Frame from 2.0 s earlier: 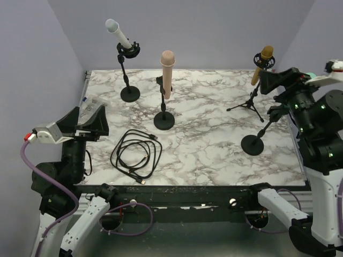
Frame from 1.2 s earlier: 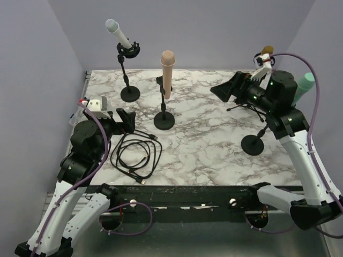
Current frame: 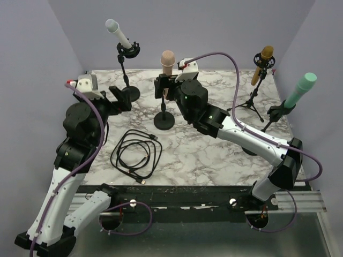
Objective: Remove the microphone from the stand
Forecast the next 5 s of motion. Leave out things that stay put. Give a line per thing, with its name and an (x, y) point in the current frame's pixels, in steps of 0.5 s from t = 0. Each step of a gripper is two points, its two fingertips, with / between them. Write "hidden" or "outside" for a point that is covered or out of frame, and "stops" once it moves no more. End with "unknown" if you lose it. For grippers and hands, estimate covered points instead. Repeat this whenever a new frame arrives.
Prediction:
peach microphone: (168, 74) (168, 74) (170, 72) (177, 80) (185, 91) (186, 108) (189, 111) (187, 111) (187, 110) (193, 109) (211, 107)
black round-base stand with narrow clip: (163, 107) (163, 107) (163, 107) (167, 111) (176, 126) (173, 141) (173, 142) (173, 142) (174, 144) (175, 143) (173, 138)
robot's left gripper: (106, 92)/(129, 90) (117, 98)/(137, 99) (125, 95)/(144, 99) (132, 95)/(148, 102) (143, 98)/(158, 108) (159, 106)/(169, 122) (171, 110)/(177, 126) (176, 113)/(179, 128) (177, 119)/(178, 123) (175, 116)/(177, 122) (169, 111)/(172, 116)
robot's right gripper: (156, 81)/(177, 78) (161, 78)/(177, 78) (163, 78)/(174, 77) (169, 84)/(178, 83) (178, 98)/(186, 94) (180, 116)/(186, 111) (182, 119)/(188, 114) (180, 120)/(186, 114) (180, 118)/(186, 112) (187, 117)/(193, 112) (205, 113)/(211, 110)

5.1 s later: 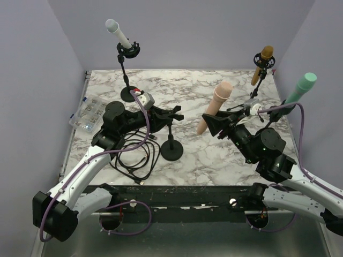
peach microphone: (215, 107) (215, 117) (213, 116) (208, 104) (203, 97) (200, 87) stops
robot's left gripper: (169, 112)/(172, 117) (165, 108)/(175, 120) (154, 103)/(169, 118) (140, 101)/(159, 116) (134, 100)/(154, 112) (133, 100)/(153, 113) (134, 100)/(154, 113) (135, 101)/(155, 113) (145, 104)/(162, 118) (150, 106)/(166, 120) (151, 107)/(167, 120)
robot's right gripper: (205, 113)/(211, 109) (207, 122)/(214, 121) (209, 119)/(217, 119) (206, 106)/(213, 107) (197, 96)/(203, 96) (197, 88)/(203, 89) (197, 89)/(203, 89) (193, 90)/(207, 90) (194, 86)/(212, 87) (189, 115)/(202, 115) (183, 112)/(189, 115)

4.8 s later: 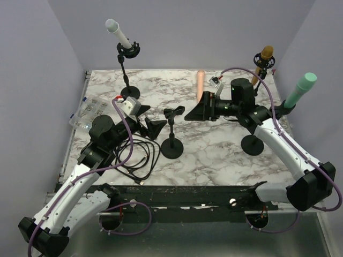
robot's right gripper: (186, 117)/(194, 117) (180, 109)/(184, 112) (176, 110)/(178, 112) (177, 117)/(178, 118) (176, 124)/(179, 126) (173, 124)/(178, 126) (175, 125)/(185, 126) (180, 119)/(194, 121) (195, 111)/(213, 112) (214, 93)/(235, 95) (244, 90)/(268, 96)

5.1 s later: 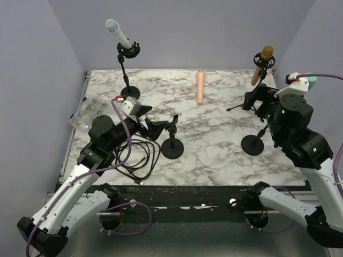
mint green microphone: (298, 93) (298, 93) (298, 93) (301, 88) (294, 88) (274, 87) (232, 89) (223, 90) stops
black round-base stand with ring clip: (263, 131) (263, 131) (263, 131) (264, 130) (262, 128) (241, 128) (214, 132) (208, 133) stops
robot's left gripper: (153, 107)/(168, 121) (154, 108)/(170, 123) (153, 108)/(168, 124) (154, 109)/(169, 125) (155, 109)/(170, 125) (157, 110)/(172, 126) (163, 113)/(176, 129) (176, 118)/(189, 133) (194, 112)/(212, 125) (202, 109)/(222, 121) (209, 110)/(222, 118)
robot's right gripper: (249, 92)/(272, 98) (282, 96)/(307, 109) (281, 95)/(303, 108) (282, 92)/(300, 103) (290, 90)/(299, 95) (266, 87)/(275, 90) (222, 91)/(231, 93) (214, 92)/(223, 94) stops

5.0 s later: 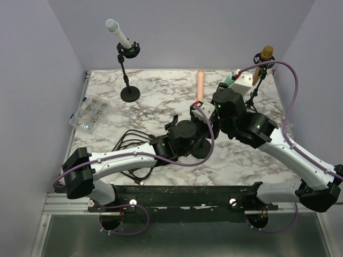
mint green microphone: (223, 92) (227, 82) (241, 74) (253, 87) (246, 96) (249, 98) (246, 100) (243, 102) hidden (218, 108) (216, 101)
black round-base stand with ring clip: (206, 133) (204, 134) (203, 134) (204, 139) (206, 146) (206, 146) (202, 145) (200, 144) stops
robot's left gripper: (208, 110)/(222, 118) (204, 117)/(210, 121) (204, 119)/(211, 124) (202, 121)/(210, 128) (205, 136)/(213, 143) (204, 134)/(213, 141) (198, 132)/(207, 138) (186, 131)/(203, 145) (159, 107)/(179, 126) (125, 108)/(150, 121) (117, 108)/(142, 119)
robot's right gripper: (215, 94)/(224, 96) (212, 92)/(221, 94) (231, 67)/(241, 70) (249, 85)/(259, 88) (241, 94)/(251, 97) (243, 97)/(253, 100) (242, 100)/(252, 102) (239, 100)/(248, 103) (228, 106)/(236, 107) (215, 107)/(222, 107) (213, 99)/(219, 100)

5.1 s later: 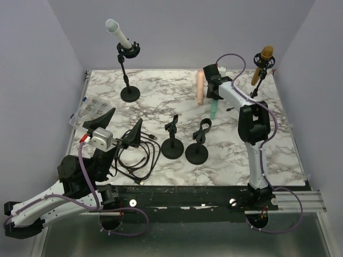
mint green microphone: (215, 100) (214, 92) (211, 88) (211, 88) (209, 87) (210, 87) (213, 88) stops
gold microphone: (262, 65) (262, 65) (262, 65) (262, 65) (262, 65) hidden (262, 65) (262, 65) (262, 64) (266, 57) (281, 37)
robot's left gripper: (116, 108)/(141, 119) (126, 110)/(151, 121) (125, 110)/(150, 120) (125, 110)/(150, 120) (121, 109)/(146, 120) (131, 111)/(154, 123) (132, 112)/(155, 124) (134, 112)/(157, 125) (137, 113)/(159, 126) stops
robot's right gripper: (214, 97)/(220, 98) (213, 89)/(219, 90) (210, 86)/(216, 87) (206, 82)/(217, 83) (220, 55)/(236, 58) (245, 55)/(267, 62) (248, 57)/(268, 63) (263, 48)/(281, 56) (262, 49)/(275, 55) (265, 44)/(276, 48) (277, 29)/(289, 34)

